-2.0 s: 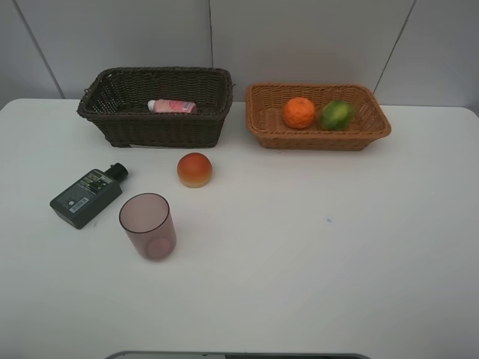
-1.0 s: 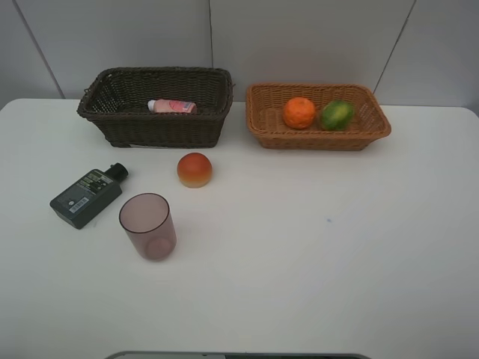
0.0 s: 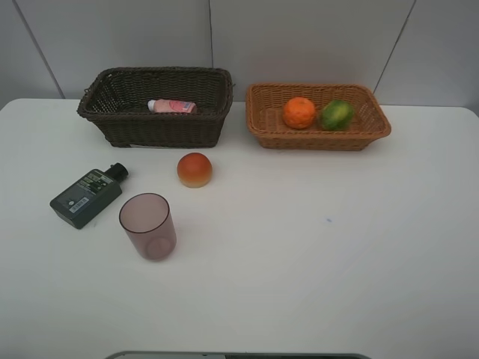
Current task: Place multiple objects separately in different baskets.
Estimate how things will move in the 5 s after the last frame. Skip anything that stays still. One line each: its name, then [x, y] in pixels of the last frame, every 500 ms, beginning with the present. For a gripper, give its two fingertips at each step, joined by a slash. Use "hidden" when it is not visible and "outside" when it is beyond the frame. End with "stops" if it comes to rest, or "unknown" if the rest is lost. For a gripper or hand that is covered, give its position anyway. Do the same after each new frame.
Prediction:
black gripper: outside outside outside outside outside [34, 136]/[77, 145] [42, 144]/[82, 155] [57, 158]/[92, 174] [69, 171]/[100, 190] [69, 176]/[101, 195] [75, 185]/[109, 205]

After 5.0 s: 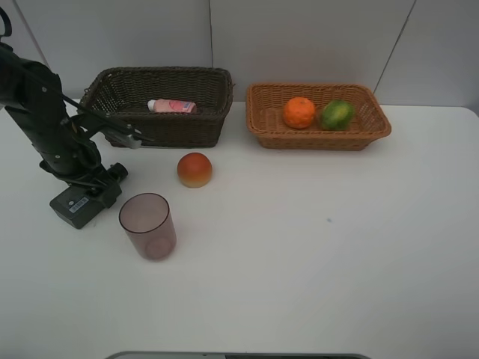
dark green bottle: [88, 196] [88, 196] [89, 196] [90, 197] [89, 193] [84, 168] [73, 126] [68, 85] [103, 46] [117, 64] [129, 86]
black gripper: [75, 185]/[109, 205] [75, 188]/[110, 208] [79, 189]/[109, 208] [81, 188]/[109, 207] [80, 185]/[108, 204] [74, 160]/[106, 178] [60, 118]/[101, 134] [53, 77]/[98, 91] [91, 46]/[121, 52] [108, 64]/[134, 71] [124, 86]/[146, 94]

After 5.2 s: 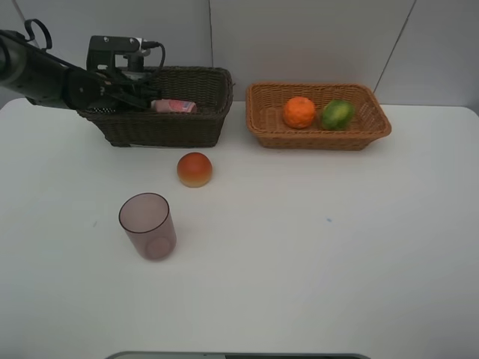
black gripper: [131, 97]/[152, 105] [132, 92]/[156, 100] [126, 72]/[153, 78] [92, 92]/[136, 98] [60, 111]/[116, 119] [50, 128]/[108, 142] [65, 151]/[113, 174] [85, 184]/[117, 203] [112, 202]/[134, 215] [124, 201]/[143, 214] [128, 209]/[146, 220]

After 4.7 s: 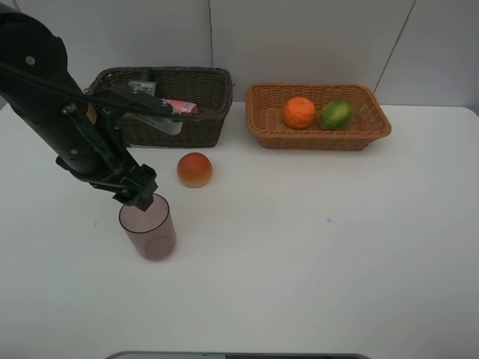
translucent pink cup: [148, 226] [148, 226] [147, 225] [146, 223] [144, 218] [142, 210] [142, 197] [155, 113] [183, 71] [195, 91] [199, 100]
black gripper: [126, 198]/[145, 210] [129, 214]/[147, 225] [130, 217]/[143, 225] [131, 220]/[140, 226] [130, 216]/[138, 220] [128, 208]/[136, 212] [126, 193]/[135, 197] [133, 107]/[142, 110] [162, 67]/[170, 68] [177, 91]/[184, 92] [182, 103]/[191, 104]

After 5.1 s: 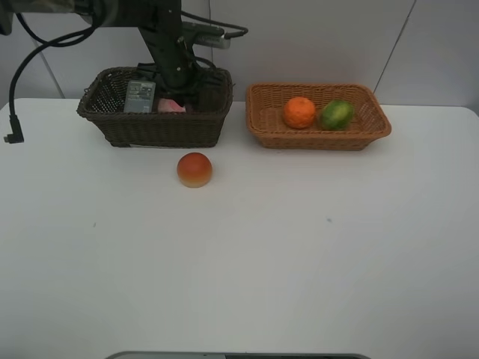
black gripper: [183, 104]/[192, 105] [167, 88]/[204, 91] [155, 78]/[197, 79] [151, 106]/[195, 102] [159, 142]/[205, 143] [164, 165]/[212, 169] [167, 170]/[213, 177] [171, 174]/[212, 184] [176, 176]/[209, 185] stops

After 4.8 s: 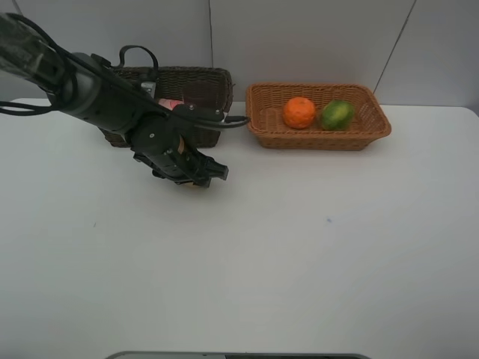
red-yellow peach: [195, 170] [199, 161] [243, 130] [275, 110] [275, 116] [275, 119] [275, 121] stops
black gripper: [178, 177]/[207, 186] [181, 169]/[213, 180] [227, 133]/[256, 147] [261, 108]/[288, 122] [263, 110]/[293, 120] [262, 107]/[294, 118] [260, 103]/[296, 116] [215, 68]/[258, 78] [115, 39]/[165, 42] outside outside

